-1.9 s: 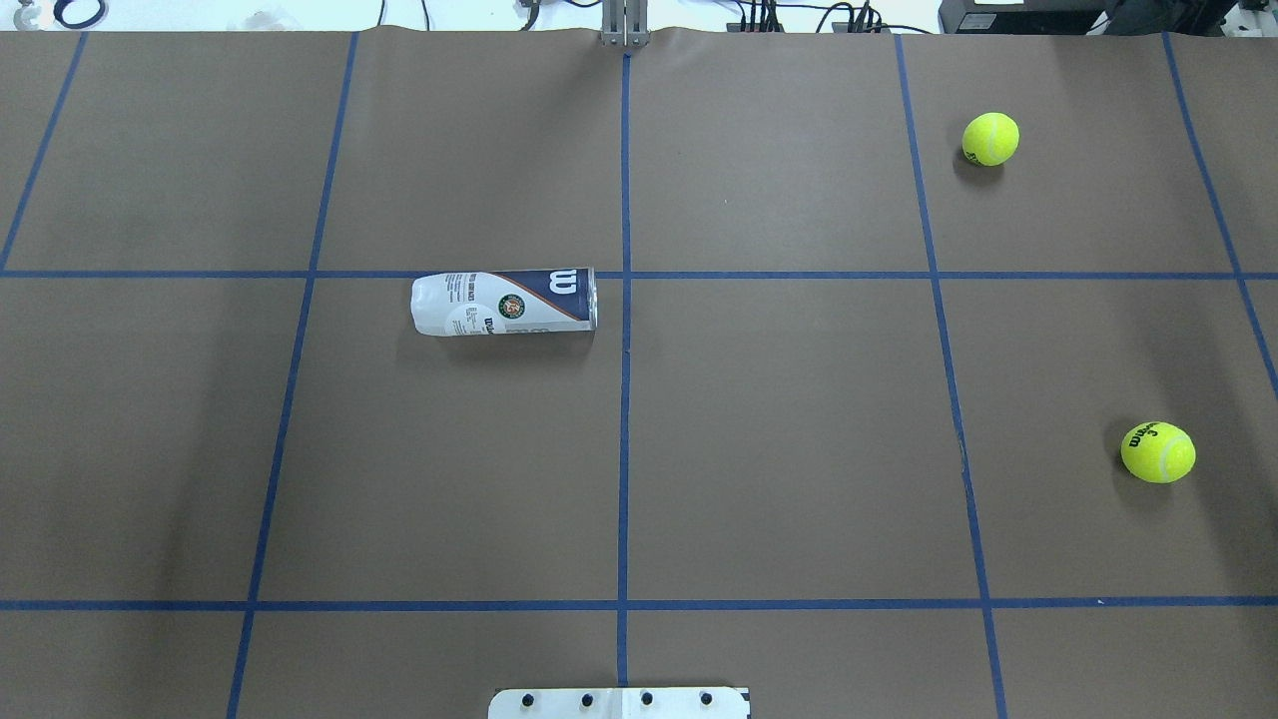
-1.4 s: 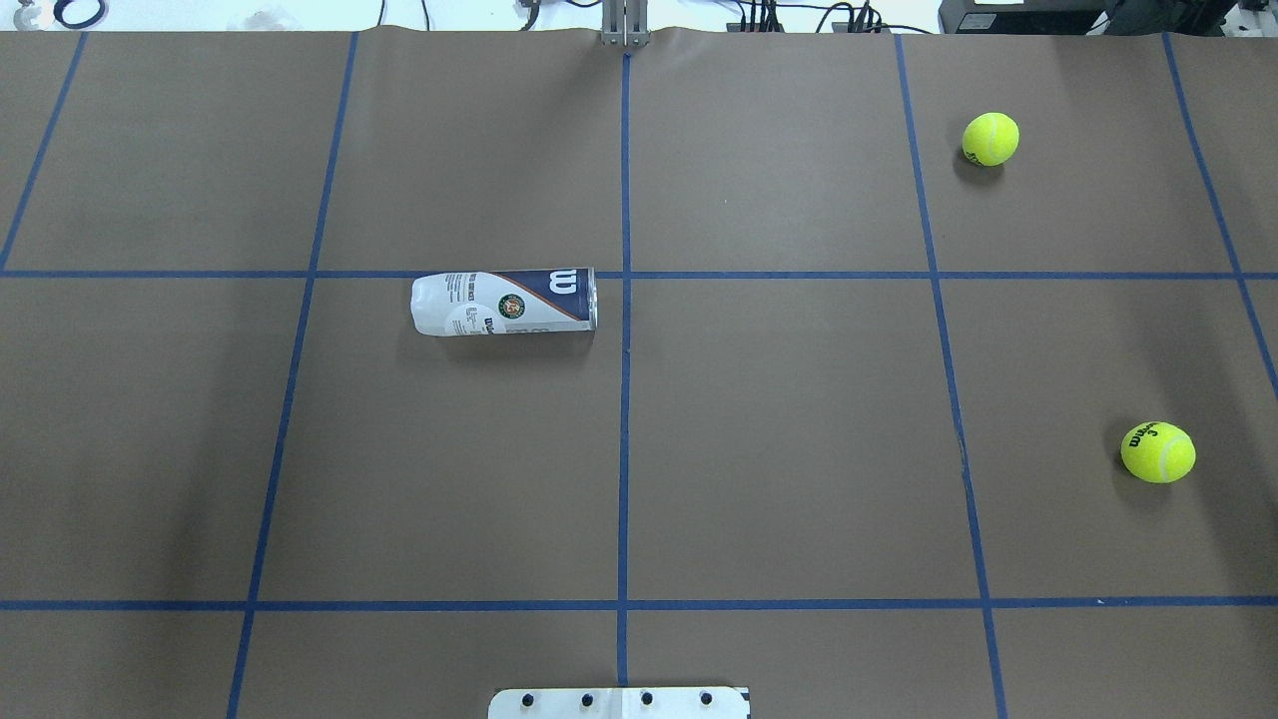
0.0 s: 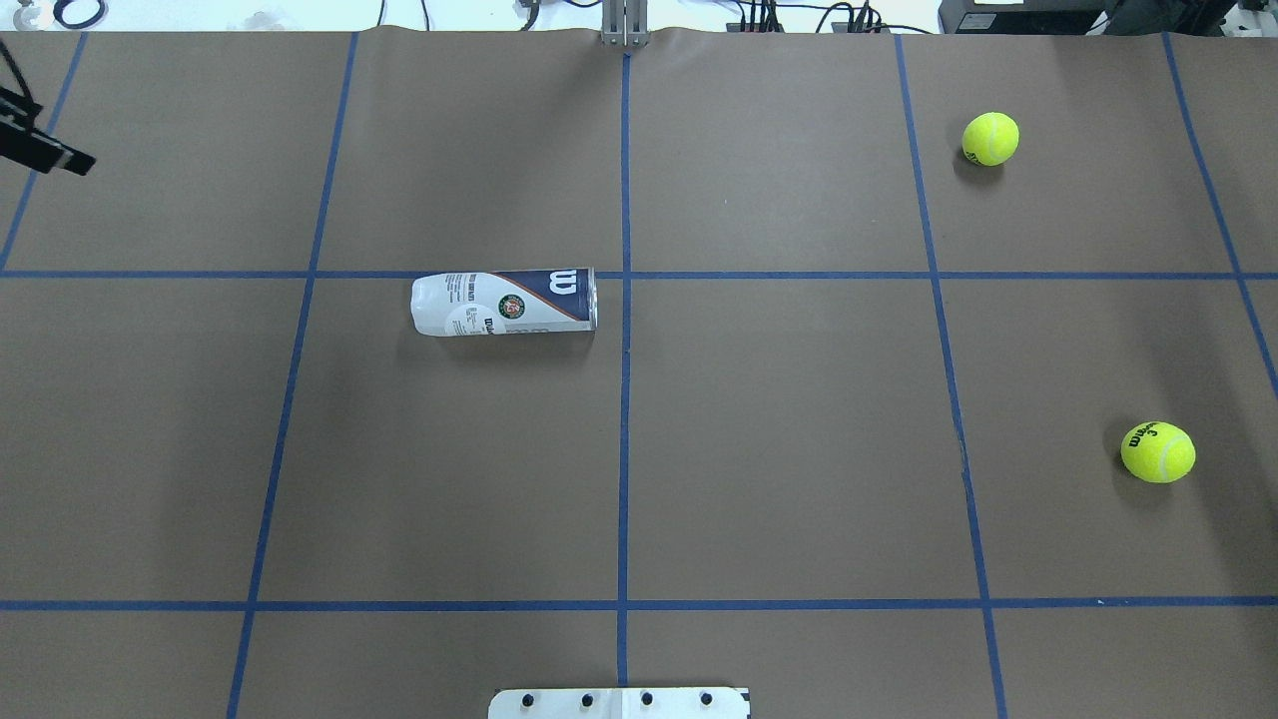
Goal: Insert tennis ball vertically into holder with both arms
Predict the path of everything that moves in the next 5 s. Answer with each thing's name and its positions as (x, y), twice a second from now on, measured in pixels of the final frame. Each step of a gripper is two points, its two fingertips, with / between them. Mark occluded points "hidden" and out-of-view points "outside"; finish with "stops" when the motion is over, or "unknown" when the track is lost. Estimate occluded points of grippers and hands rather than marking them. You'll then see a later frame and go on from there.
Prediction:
robot's left gripper: (47, 119)/(94, 168) (312, 105)/(345, 170) (476, 160)/(494, 235) (537, 209)/(538, 286) (559, 244)/(559, 318) (566, 257)/(569, 327) (576, 273)/(581, 341) (583, 275)/(589, 341) (589, 278)/(594, 344) stops

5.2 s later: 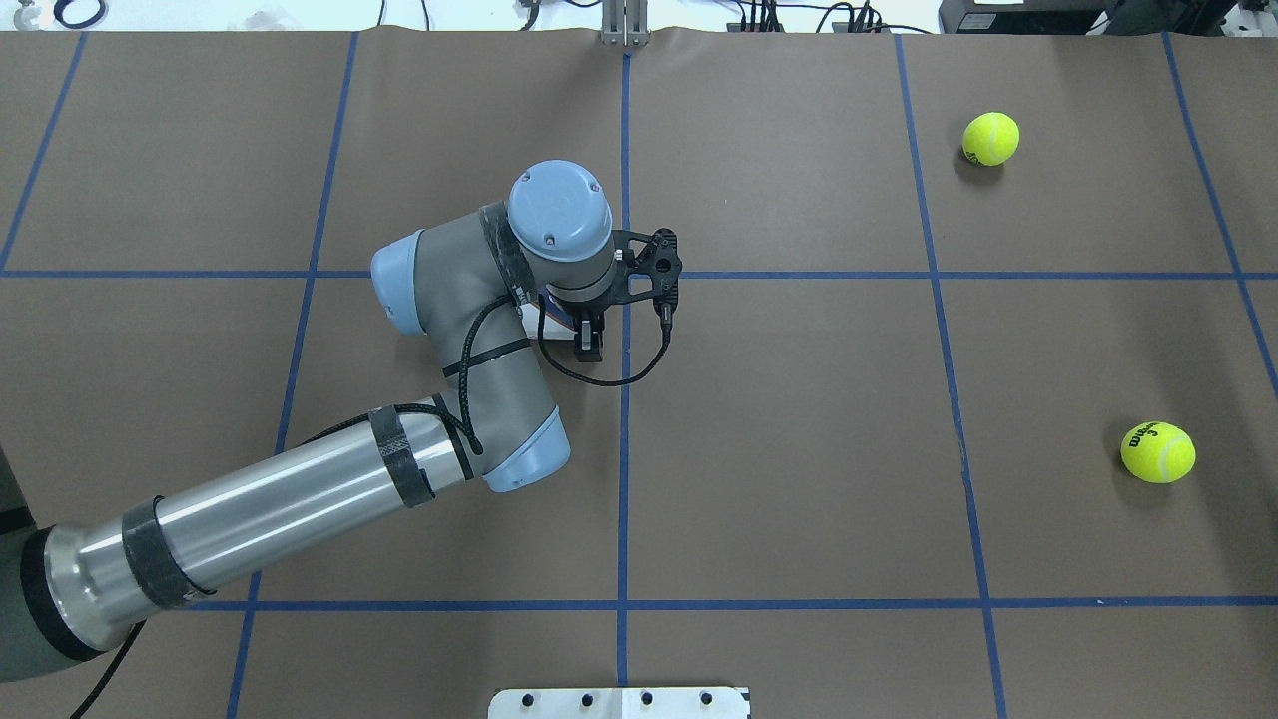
clear Wilson tennis ball can: (507, 306) (523, 288) (567, 242) (620, 220) (673, 198) (668, 206) (638, 227) (631, 251) (631, 264) stops
robot's left gripper: (593, 288)/(592, 347) (604, 272)/(604, 328) (650, 201)/(657, 267) (704, 163)/(730, 234) (703, 122)/(743, 195) (652, 118)/(693, 183) (631, 159)/(667, 220) (627, 189)/(662, 248) (628, 199)/(663, 259) (623, 200)/(662, 265) (621, 213)/(659, 278)

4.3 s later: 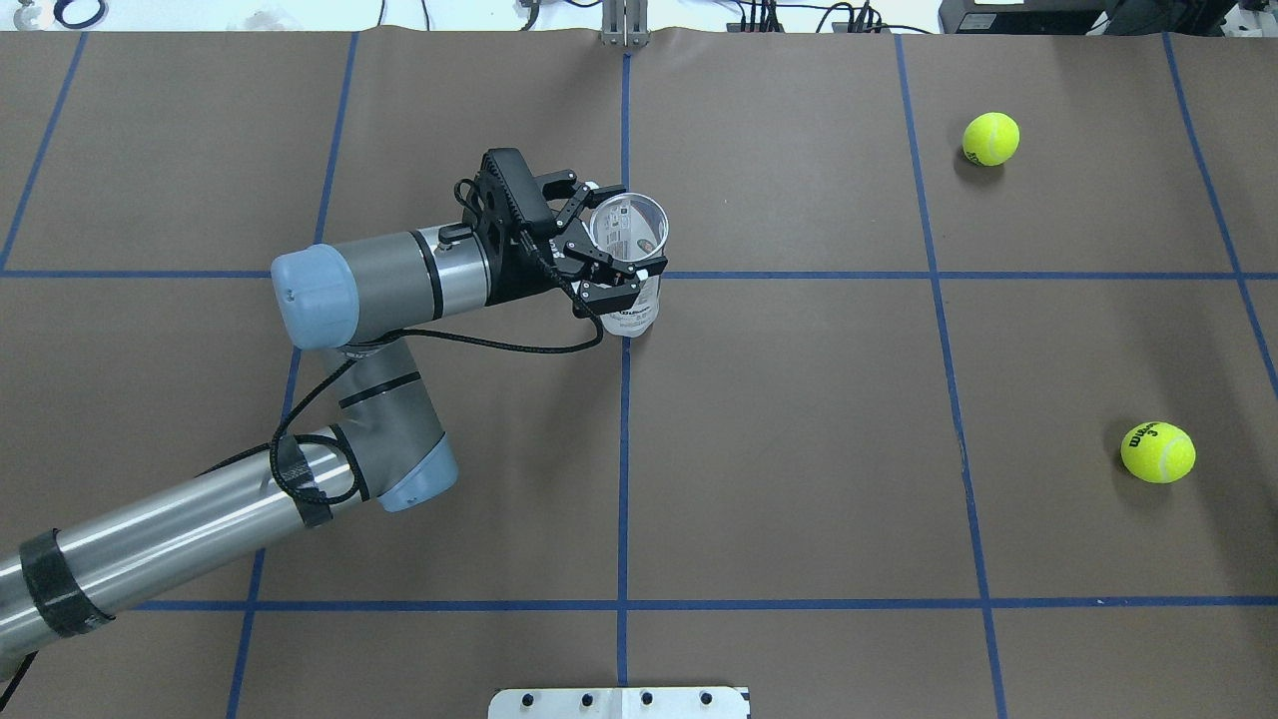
yellow tennis ball with black logo: (1158, 451) (1158, 451) (1158, 451) (1158, 451) (1158, 451) (1158, 451) (1158, 451) (1158, 451) (1156, 452) (1142, 448) (1066, 390)
robot's right gripper: outside outside outside outside (1172, 320)/(1249, 328) (1105, 380)/(1183, 384) (1147, 439)/(1229, 430) (1129, 447)/(1207, 436) (1116, 456)/(1191, 443) (1116, 462)/(1170, 452) (1045, 408)/(1096, 400)

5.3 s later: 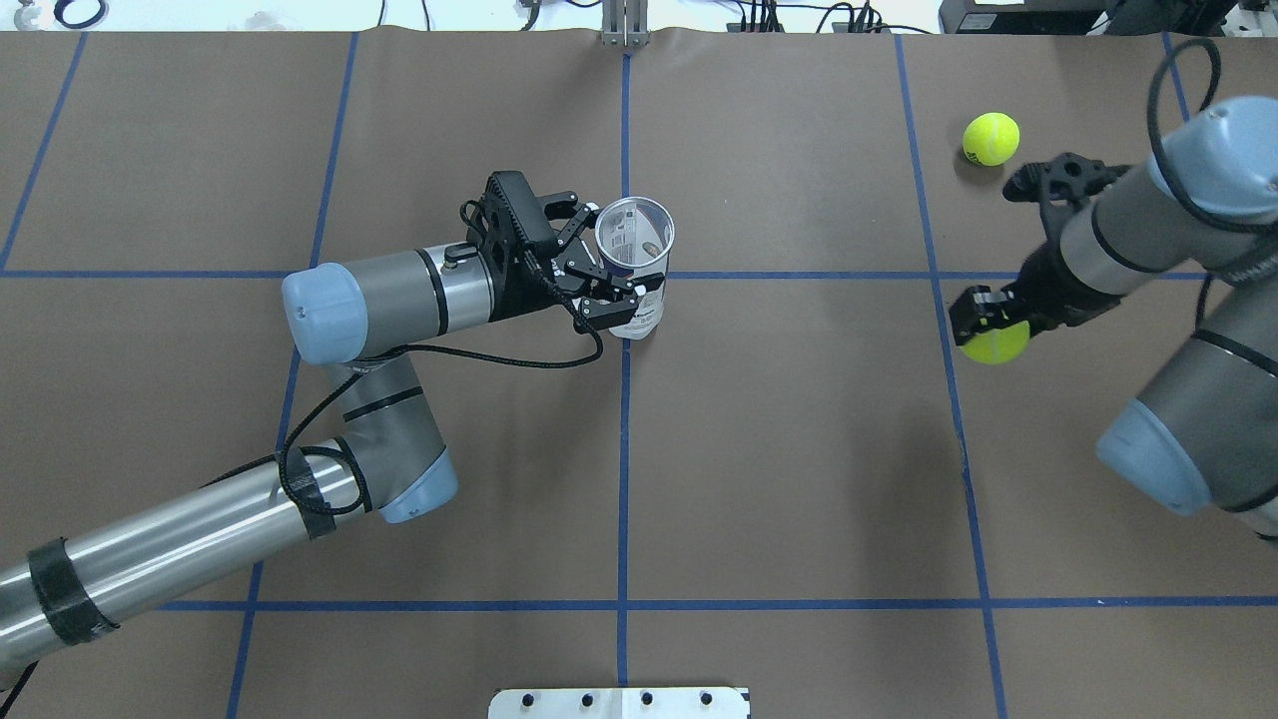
yellow tennis ball with black logo: (992, 330) (834, 268) (722, 231) (652, 207) (637, 234) (645, 278) (646, 286) stops
robot's right gripper: (961, 343)/(1016, 339) (793, 273)/(854, 281) (651, 212)/(715, 230) (609, 201)/(675, 219) (597, 200)/(684, 223) (599, 199)/(690, 221) (705, 169)/(792, 172) (858, 131)/(939, 117) (972, 110)/(1041, 92) (1005, 126)/(1067, 104) (974, 147)/(1034, 121)

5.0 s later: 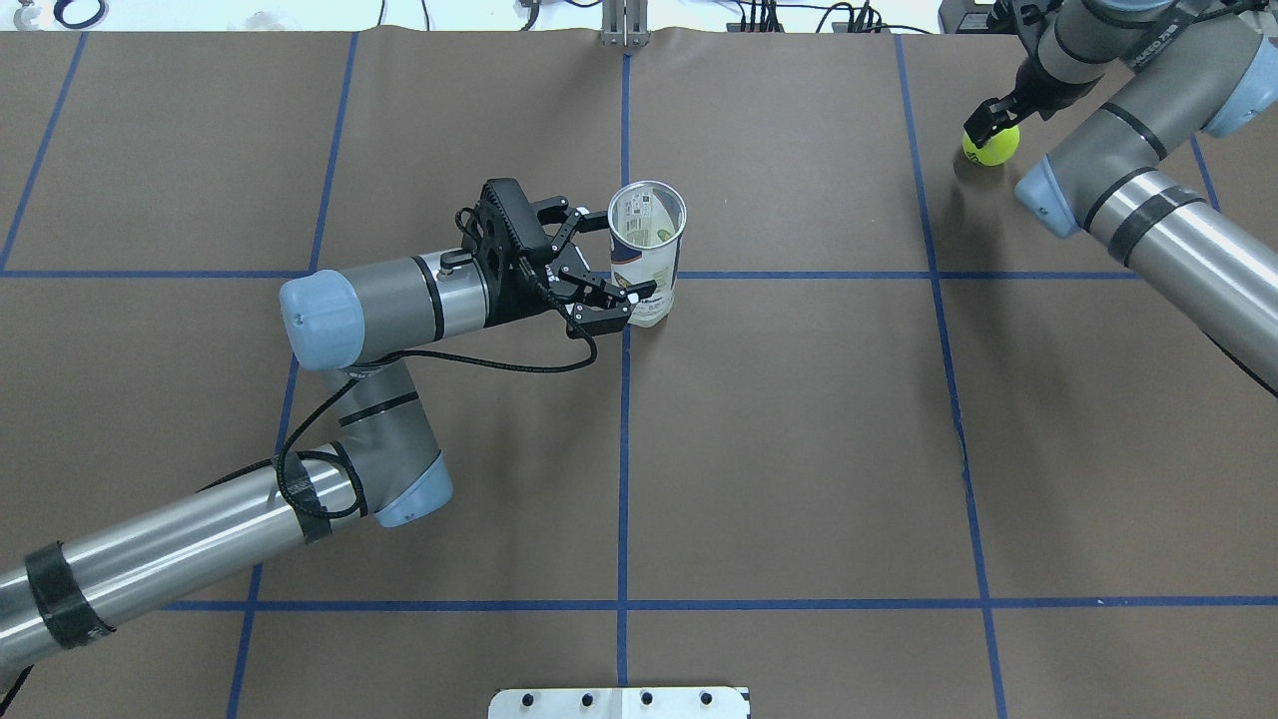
plain yellow tennis ball: (990, 138) (989, 136) (967, 124) (918, 107) (827, 129) (730, 159) (657, 198) (649, 252) stops
robot's left gripper: (615, 223)/(652, 287) (614, 223)/(652, 287) (613, 224)/(651, 288) (613, 224)/(650, 288) (612, 224)/(650, 288) (612, 225)/(650, 288) (613, 225)/(650, 289) (613, 226)/(651, 289) (613, 226)/(651, 289) (614, 218)/(652, 282) (603, 192)/(643, 257)
robot's right gripper: (973, 147)/(1033, 121) (959, 164)/(1015, 137) (947, 147)/(991, 131) (886, 121)/(933, 117) (795, 134)/(847, 141) (678, 167)/(739, 183) (619, 190)/(685, 205) (606, 186)/(698, 207) (612, 188)/(703, 205) (697, 173)/(786, 175) (842, 141)/(925, 129)

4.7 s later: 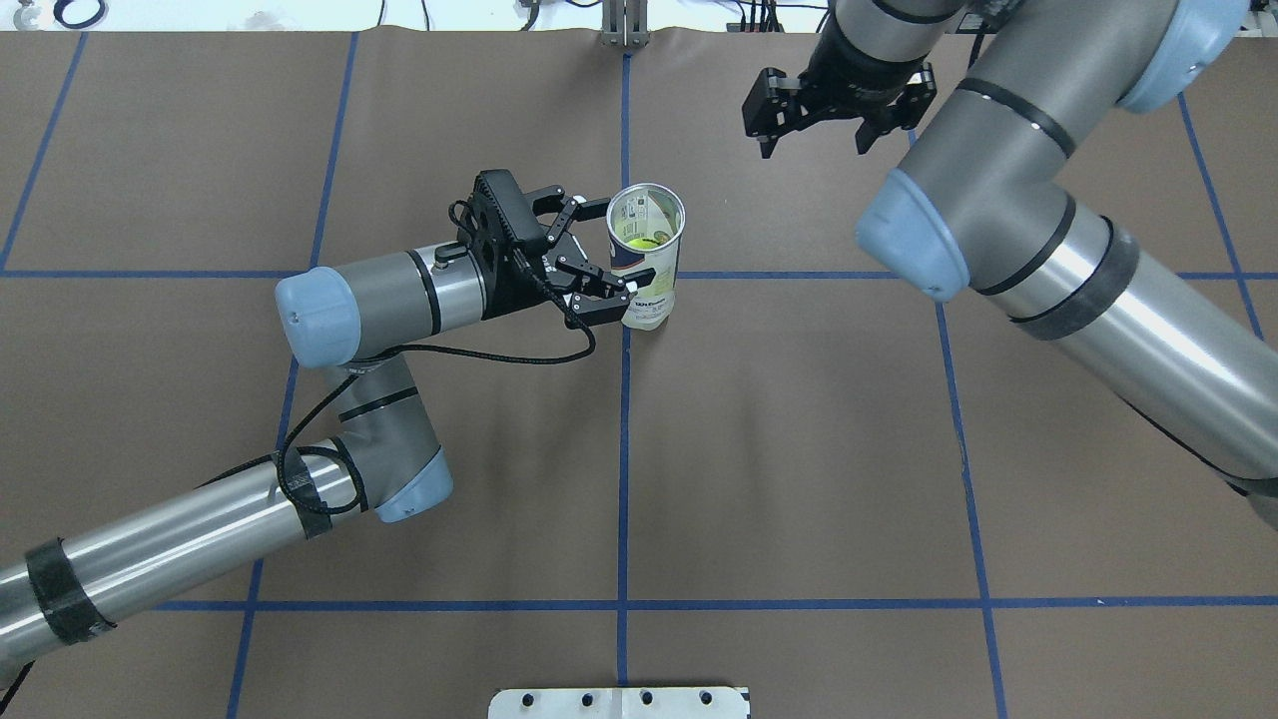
robot's left gripper: (612, 210)/(651, 274) (585, 178)/(625, 243) (495, 154)/(536, 218) (302, 120)/(353, 173) (106, 63)/(159, 113) outside outside outside outside outside outside
robot's right gripper: (765, 155)/(851, 150) (916, 136)/(996, 118) (1076, 133)/(1150, 109) (1233, 184)/outside outside outside outside outside outside stops

